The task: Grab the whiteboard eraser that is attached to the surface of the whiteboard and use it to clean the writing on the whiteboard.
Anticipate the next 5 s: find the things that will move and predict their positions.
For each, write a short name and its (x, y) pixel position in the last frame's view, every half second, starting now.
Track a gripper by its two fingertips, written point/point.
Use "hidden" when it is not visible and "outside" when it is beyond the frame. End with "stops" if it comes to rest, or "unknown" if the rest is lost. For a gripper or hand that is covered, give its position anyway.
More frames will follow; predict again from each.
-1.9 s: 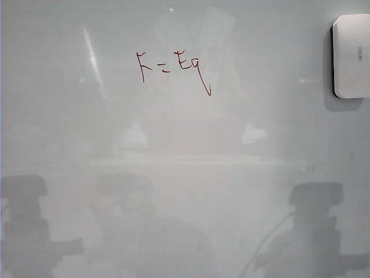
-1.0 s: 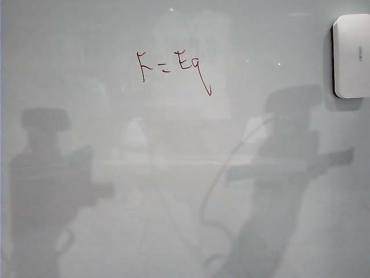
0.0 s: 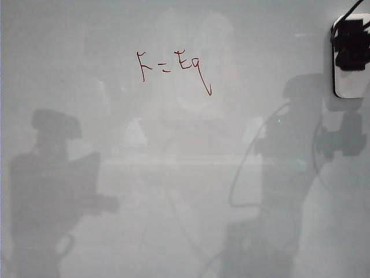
white whiteboard eraser: (355, 56) (355, 57) (354, 57) (301, 50) (220, 33) (180, 32) (164, 74) (165, 43) (154, 85) (160, 69) (158, 46)
robot's right gripper: (348, 57)/outside (338, 54)/outside (342, 61)/outside (311, 65)/(342, 50) (210, 30)/(230, 4) (175, 49)/(183, 19) (171, 83)/(175, 55) (168, 83)/(168, 53) (156, 91)/(157, 61) (177, 71)/(175, 40) (164, 70)/(161, 39)

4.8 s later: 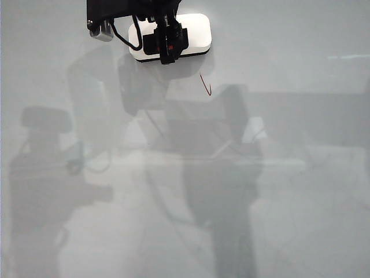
white whiteboard eraser: (170, 38) (148, 40) (151, 63) (178, 73) (219, 61) (240, 62) (227, 98) (208, 74) (216, 41) (240, 35) hidden
robot's right gripper: (177, 53)/(174, 21) (153, 52)/(151, 21) (141, 130)/(140, 100) (175, 59)/(182, 29) (232, 63)/(232, 30) (244, 76)/(244, 44) (220, 120)/(217, 89) (217, 65)/(213, 34) (231, 167)/(226, 135) outside outside

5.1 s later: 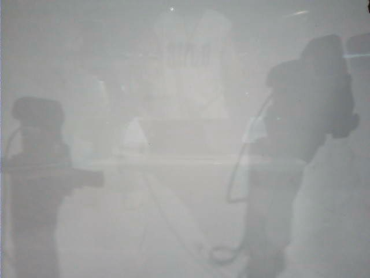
robot's right gripper: outside (355, 43)/outside (345, 57)/outside (344, 41)/outside outside outside outside outside outside outside outside

